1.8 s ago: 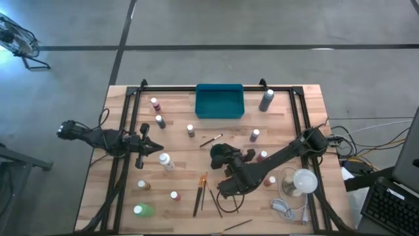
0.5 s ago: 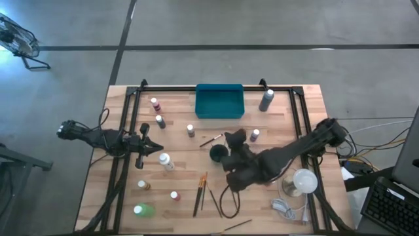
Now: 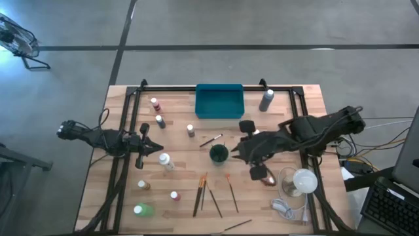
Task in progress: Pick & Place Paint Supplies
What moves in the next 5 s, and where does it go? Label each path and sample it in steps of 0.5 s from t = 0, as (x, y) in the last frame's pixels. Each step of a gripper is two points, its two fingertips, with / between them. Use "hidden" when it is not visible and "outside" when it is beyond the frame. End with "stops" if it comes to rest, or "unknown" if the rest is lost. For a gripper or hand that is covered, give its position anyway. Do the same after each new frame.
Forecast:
robot's right gripper: (233, 156)/(232, 152) (237, 152)/(237, 151) (223, 160)/(222, 157) (223, 176)/(221, 171) (222, 180)/(222, 179) (208, 176)/(208, 176) (207, 195)/(207, 195) (221, 211)/(220, 210) (237, 223)/(235, 221) (227, 233)/(223, 227) (229, 228)/(227, 224)

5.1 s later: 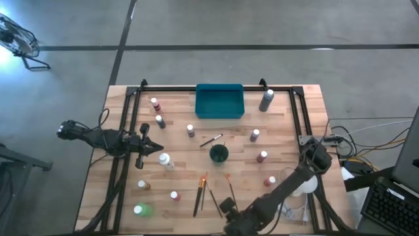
thin dark paintbrush: (236, 226) (236, 226) hidden hidden (232, 223) (234, 217) (236, 215) hidden hidden hidden hidden
robot's right gripper: (230, 227)/(227, 224) (232, 230)/(228, 224) (230, 232)/(227, 227) (231, 231)/(228, 225) (231, 226)/(228, 222) (228, 223)/(226, 220) (217, 227)/(215, 223) (215, 219)/(213, 214) (218, 215)/(216, 210) (215, 224)/(213, 219) (216, 227)/(213, 221)

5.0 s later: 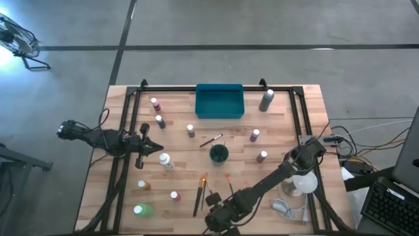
robot's right gripper: (215, 227)/(213, 221) (215, 226)/(213, 222) (215, 224)/(213, 219) (214, 225)/(212, 221) (216, 225)/(214, 222) (218, 226)/(217, 223) (217, 223)/(217, 223) (216, 222)/(216, 222) (216, 220)/(216, 220) (215, 217)/(215, 217) (213, 210)/(213, 210)

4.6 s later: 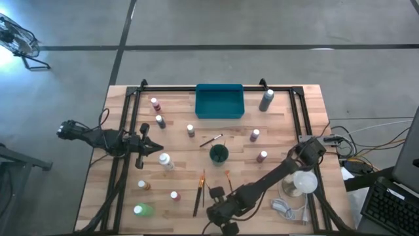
robot's right gripper: (214, 217)/(214, 217) (211, 206)/(211, 206) (205, 170)/(205, 170) (224, 139)/(224, 139) (221, 138)/(221, 137) (213, 139)/(213, 139) (211, 144)/(211, 144) (212, 145)/(212, 145) (212, 147)/(212, 147) (212, 151)/(212, 151) (212, 152)/(212, 152)

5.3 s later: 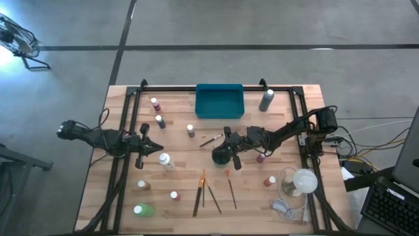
robot's right gripper: (212, 152)/(212, 152) (213, 155)/(212, 150) (228, 139)/(227, 132) (238, 123)/(238, 119) (245, 128)/(245, 123) (237, 124)/(236, 121) (227, 128)/(225, 122) (223, 132)/(220, 125) (226, 131)/(224, 125) (227, 127)/(225, 120) (226, 118)/(225, 113)

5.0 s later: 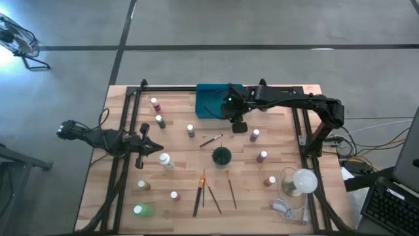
robot's right gripper: (226, 118)/(225, 113) (235, 112)/(236, 105) (244, 111)/(246, 104) (259, 121)/(261, 114) (268, 101)/(275, 97) (267, 96)/(274, 91) (266, 95)/(274, 90) (266, 95)/(272, 91) stops

